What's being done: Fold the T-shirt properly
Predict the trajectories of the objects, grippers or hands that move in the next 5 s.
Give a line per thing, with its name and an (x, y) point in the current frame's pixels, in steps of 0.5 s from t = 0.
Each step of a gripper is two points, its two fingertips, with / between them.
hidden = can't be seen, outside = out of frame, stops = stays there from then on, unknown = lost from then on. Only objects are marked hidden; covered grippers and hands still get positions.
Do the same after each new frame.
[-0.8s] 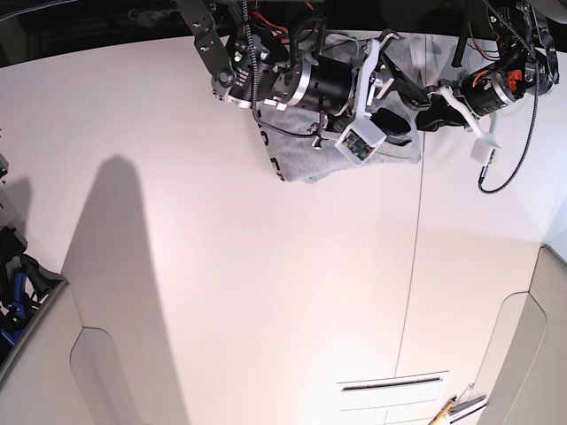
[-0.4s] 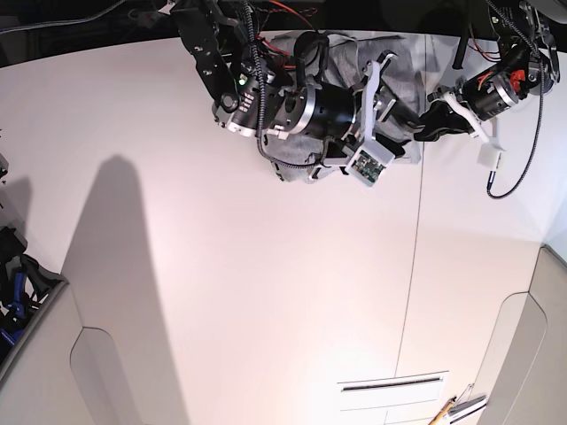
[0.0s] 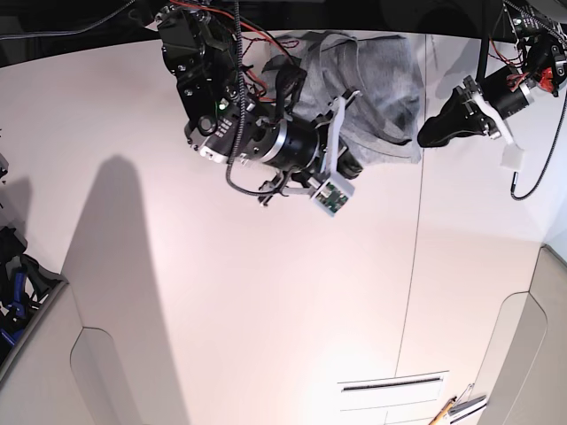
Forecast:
grey T-shirt: (342, 105) (342, 105) (282, 142) (214, 164) (166, 164) (160, 164) (141, 163) (106, 154) (85, 149) stops
robot's left gripper: (422, 138)/(422, 137) (411, 137)/(410, 137) (401, 133)/(401, 133) (405, 140)/(405, 140) (420, 152)/(420, 152) (421, 152)/(420, 152) (421, 152)/(420, 152) (421, 154)/(421, 154) (447, 164)/(447, 164) (545, 88)/(544, 87) outside
robot's right gripper: (342, 179)/(342, 179) (303, 171)/(303, 171) (245, 191)/(245, 191) (98, 172)/(98, 172) (36, 160)/(36, 160) (165, 184)/(165, 184) (107, 173)/(107, 173) (65, 172)/(65, 172) (84, 223)/(84, 223) (113, 41)/(113, 41) outside

